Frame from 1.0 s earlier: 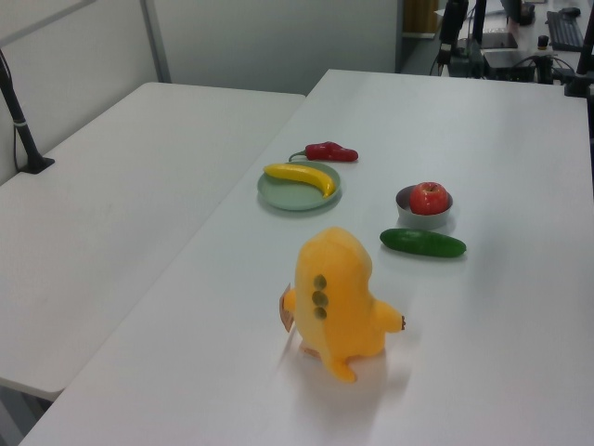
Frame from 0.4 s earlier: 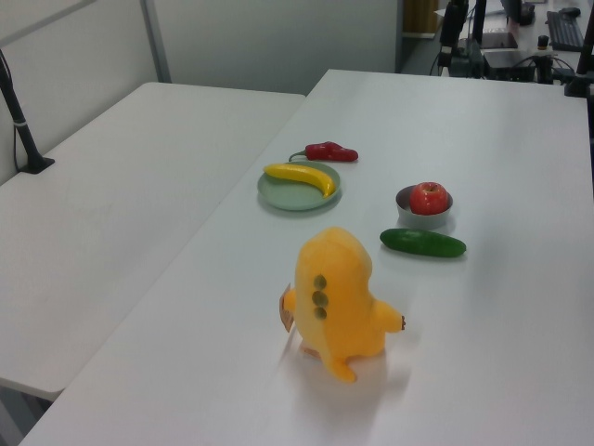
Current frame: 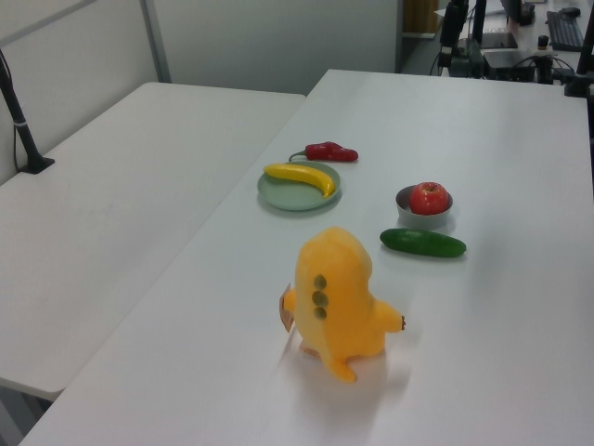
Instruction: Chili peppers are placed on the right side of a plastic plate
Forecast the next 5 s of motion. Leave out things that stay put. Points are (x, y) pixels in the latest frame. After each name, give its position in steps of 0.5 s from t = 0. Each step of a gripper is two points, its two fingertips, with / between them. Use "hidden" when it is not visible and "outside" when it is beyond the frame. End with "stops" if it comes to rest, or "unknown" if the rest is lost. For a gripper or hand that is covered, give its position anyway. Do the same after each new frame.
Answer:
red chili pepper: (329, 152) (329, 152) (329, 152) (329, 152) (329, 152) (329, 152) (329, 152) (327, 149) (320, 143) (313, 149) (310, 157)
gripper: (450, 52)/(443, 66) (449, 62)/(441, 77) (405, 76)/(394, 91) (368, 86)/(351, 100) (351, 103)/(330, 116) (347, 119)/(327, 133) (344, 137)/(326, 151) (337, 144)/(330, 150) (332, 138)/(325, 143) (324, 144)/(317, 148) (322, 145)/(314, 153)

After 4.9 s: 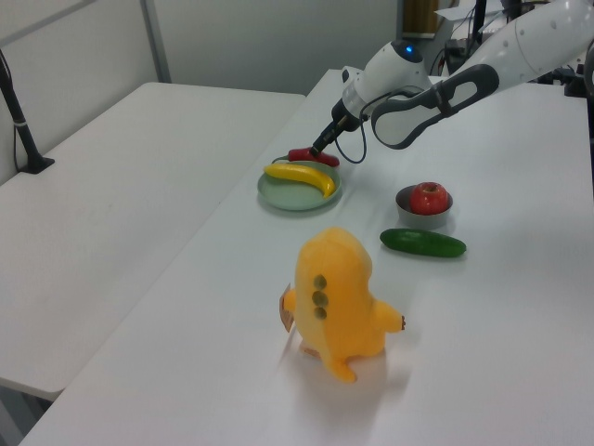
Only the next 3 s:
gripper: (321, 146)/(314, 152) (328, 138)/(312, 155) (336, 118)/(320, 134) (400, 77)/(381, 91) (464, 45)/(445, 58) (479, 61)/(465, 75) (455, 63)/(443, 77)

